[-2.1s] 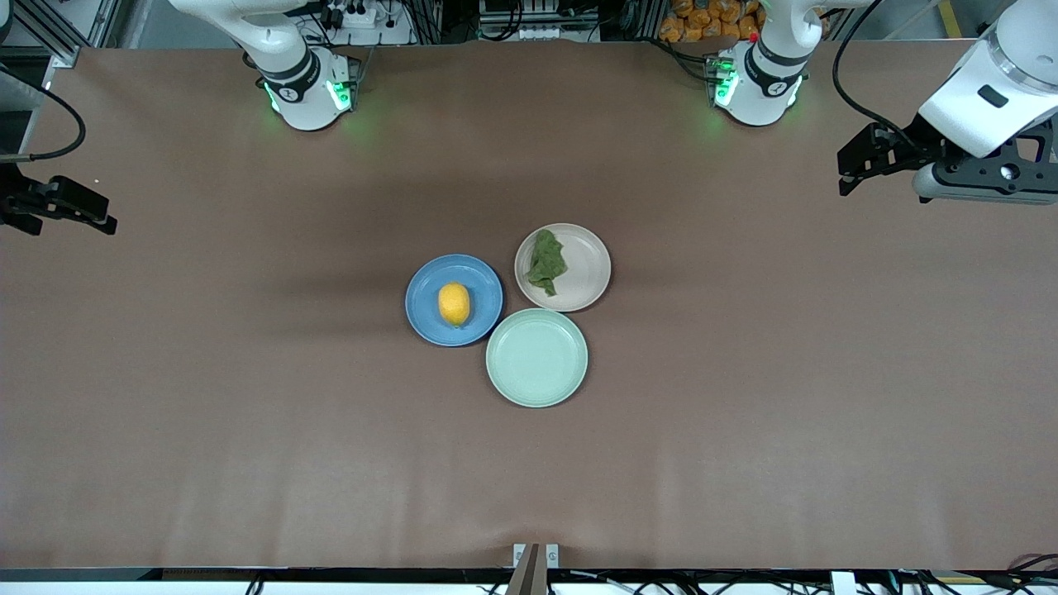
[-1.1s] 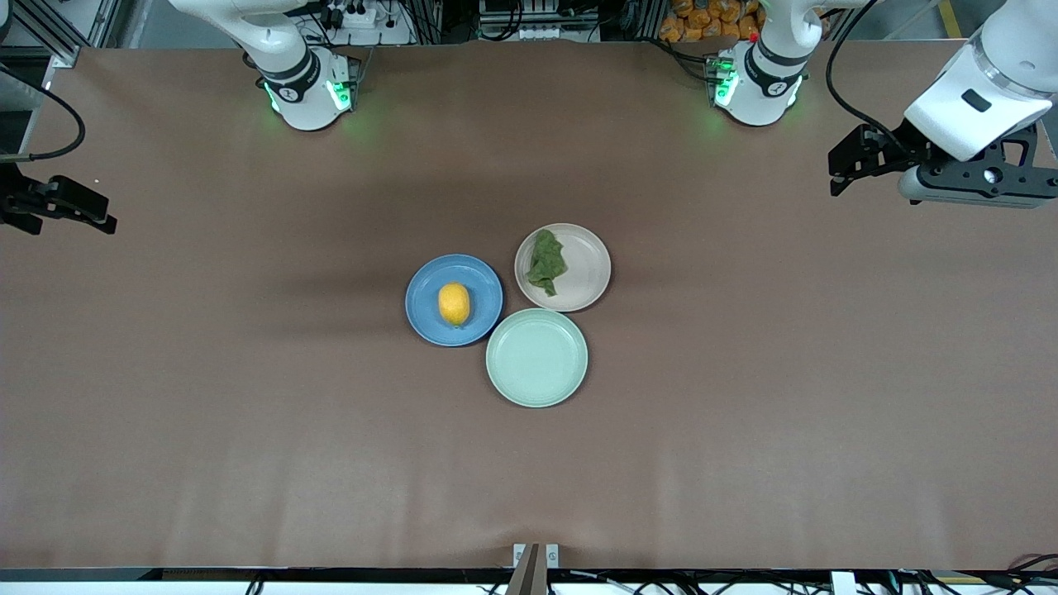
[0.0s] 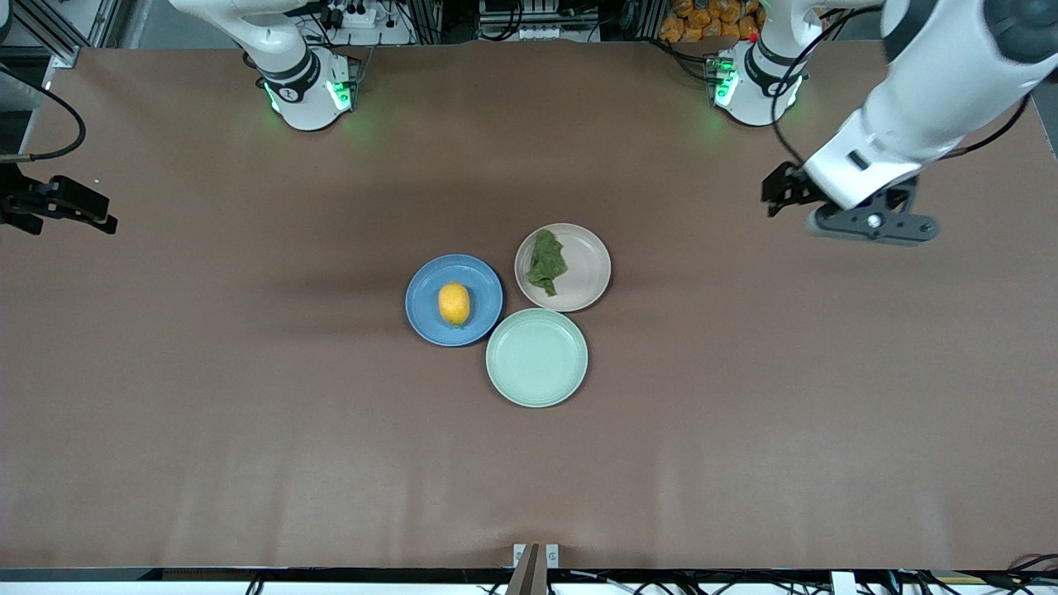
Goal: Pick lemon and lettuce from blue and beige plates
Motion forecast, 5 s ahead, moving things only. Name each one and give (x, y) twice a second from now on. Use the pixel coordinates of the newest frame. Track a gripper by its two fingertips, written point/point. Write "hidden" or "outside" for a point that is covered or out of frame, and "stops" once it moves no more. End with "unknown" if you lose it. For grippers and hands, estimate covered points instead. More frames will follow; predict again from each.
robot's left gripper: (773, 212)/(838, 220) (707, 235)/(764, 238) (660, 254)/(713, 254) (613, 255)/(662, 250) (588, 259)/(634, 251) (573, 259)/(618, 251) (561, 264)/(603, 253) (542, 258)/(583, 249) (532, 251)/(573, 243) stops
robot's right gripper: (44, 228)/(113, 228) (45, 228)/(114, 228) (47, 229)/(116, 228) (49, 228)/(117, 227) (82, 234)/(149, 229) (136, 249)/(199, 240) (165, 261)/(224, 253) (218, 273)/(276, 272) (279, 289)/(335, 291) (325, 295)/(378, 299) (370, 291)/(419, 294)

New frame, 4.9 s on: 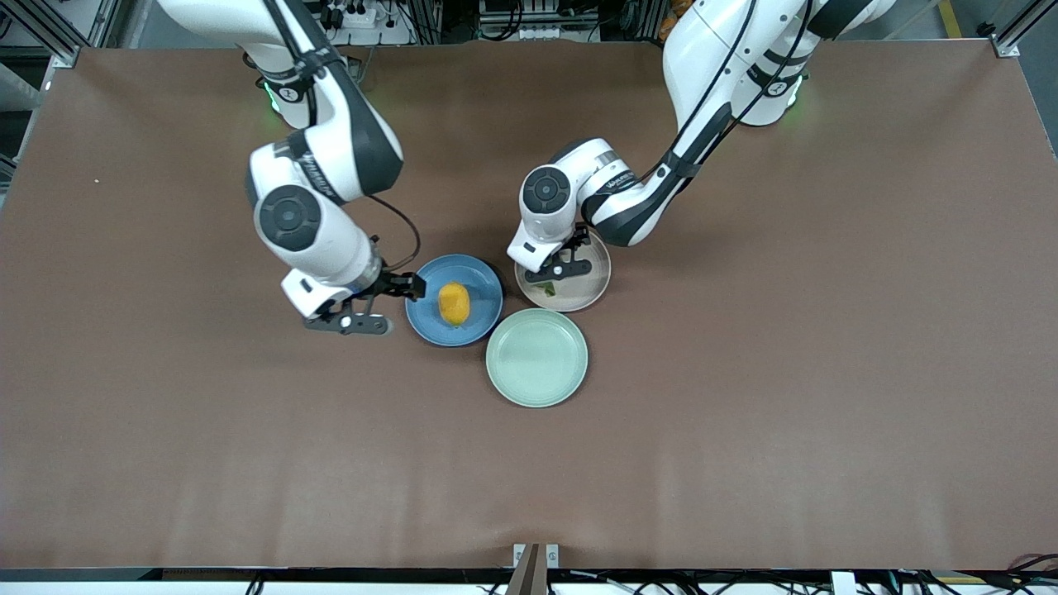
yellow lemon: (453, 304) (453, 304) (453, 304) (453, 304) (453, 304) (453, 304) (453, 304) (453, 305) (450, 309) (446, 313) (422, 322)
green lettuce leaf: (546, 261) (546, 261) (546, 262) (546, 266) (551, 270) (559, 289) (572, 296) (580, 303) (613, 316) (645, 330) (666, 337)
robot's left gripper: (531, 254)/(572, 246) (530, 252)/(570, 245) (530, 254)/(570, 247) (533, 256)/(565, 250) (547, 257)/(549, 257) (559, 280)/(560, 280) (565, 281)/(566, 281) (575, 288)/(576, 287) (626, 309)/(627, 309) stops
robot's right gripper: (364, 293)/(413, 296) (394, 290)/(441, 291) (414, 294)/(459, 295) (425, 297)/(469, 297) (434, 301)/(476, 301) (439, 300)/(481, 301) (441, 301)/(482, 302) (444, 302)/(480, 303) (443, 297)/(473, 299) (434, 303)/(464, 306) (423, 304)/(453, 307)

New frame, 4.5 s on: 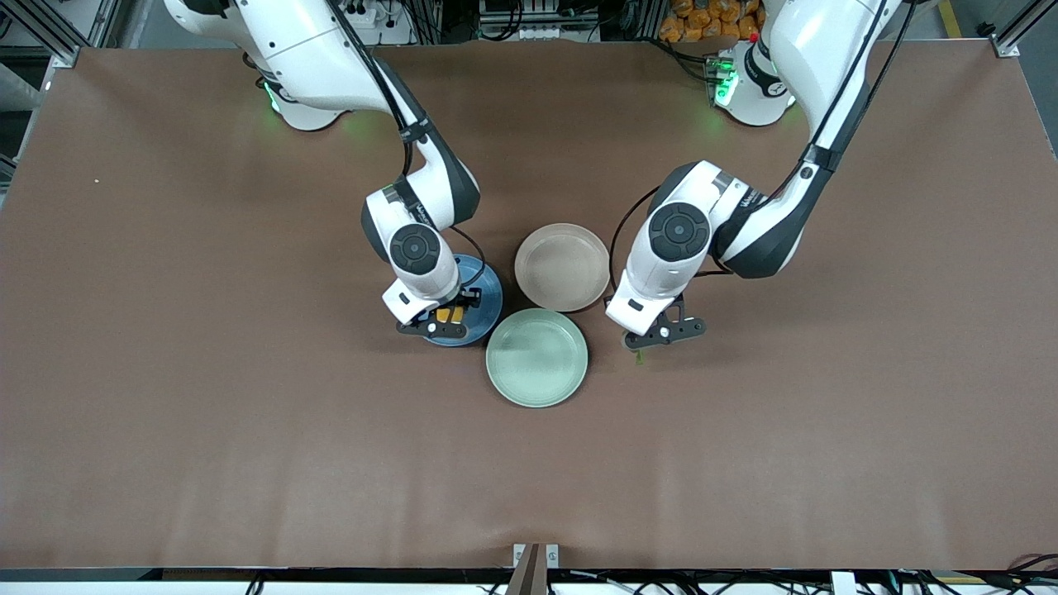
yellow lemon: (448, 312) (424, 321) (400, 330) (376, 339) (344, 348) (311, 357) (272, 360) (241, 354) (240, 344) (243, 339) (247, 335)
green lettuce leaf: (643, 329) (664, 337) (684, 345) (704, 352) (712, 355) (719, 359) (719, 359) (719, 359) (721, 359) (736, 363) (750, 366)
robot's left gripper: (634, 313)/(635, 313) (633, 312)/(635, 312) (647, 315)/(648, 315) (698, 333)/(699, 333) (716, 339)/(717, 339) (720, 340)/(721, 340) (720, 340)/(722, 340) (722, 341)/(723, 341) (723, 341)/(724, 341) (736, 344)/(737, 344) (759, 350)/(764, 350)
robot's right gripper: (435, 303)/(464, 305) (425, 304)/(454, 307) (391, 314)/(421, 317) (365, 323)/(396, 326) (334, 335)/(364, 337) (303, 343)/(333, 344) (265, 348)/(294, 347) (235, 342)/(264, 339) (234, 333)/(262, 330) (235, 329)/(263, 326) (241, 326)/(268, 324)

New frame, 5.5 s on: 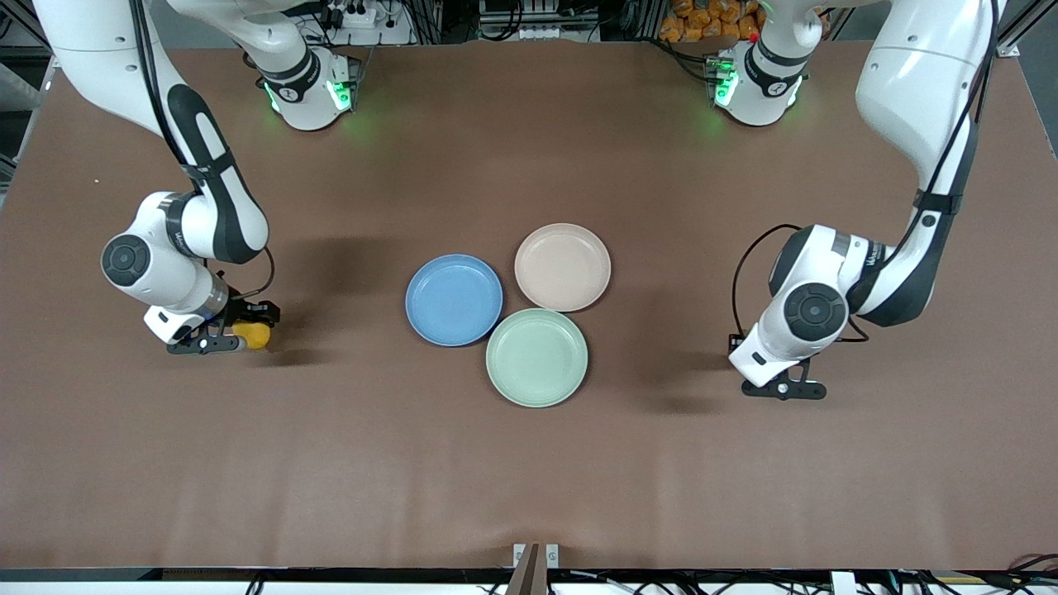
robot's left gripper: (744, 353)/(782, 354) (746, 355)/(799, 353) (751, 355)/(805, 353) (756, 354)/(809, 352) (754, 353)/(808, 350) (754, 351)/(807, 349) (751, 351)/(804, 348) (747, 351)/(801, 349) (756, 339)/(812, 336) (792, 294)/(851, 287) (807, 262)/(872, 256)
robot's right gripper: (244, 325)/(271, 323) (247, 328)/(274, 326) (245, 329)/(278, 326) (239, 329)/(281, 326) (235, 333)/(278, 329) (224, 339)/(268, 334) (206, 339)/(252, 334) (178, 332)/(227, 327) (154, 320)/(205, 315) (127, 297)/(181, 291) (94, 272)/(153, 266)

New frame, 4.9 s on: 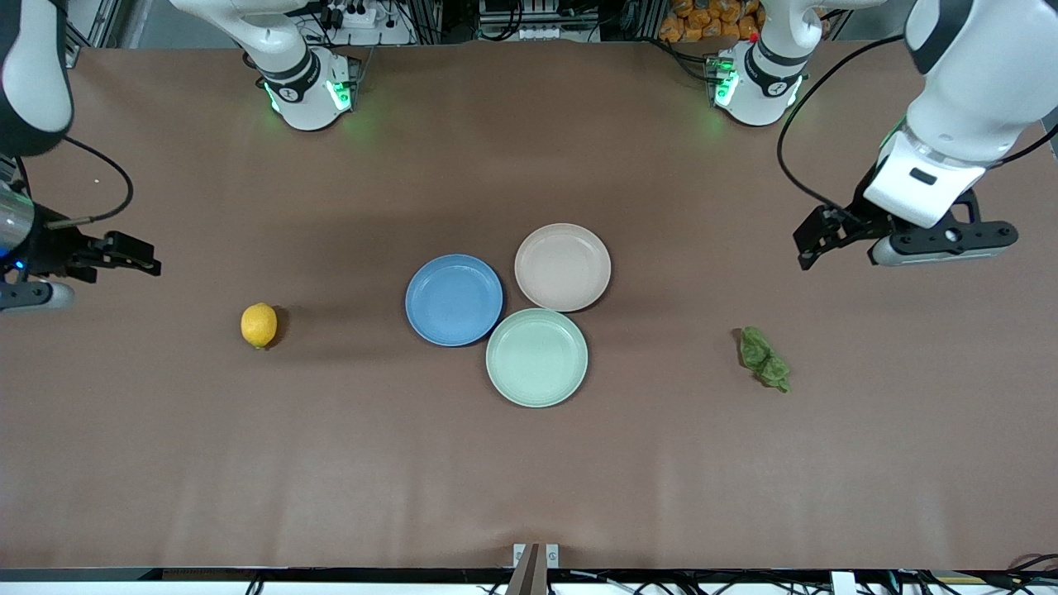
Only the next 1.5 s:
robot's left gripper: (804, 268)/(867, 262) (815, 230)/(882, 227) (809, 224)/(875, 220) (805, 214)/(871, 212)
robot's right gripper: (98, 277)/(157, 271) (70, 251)/(135, 248) (48, 234)/(116, 231) (54, 233)/(121, 233)

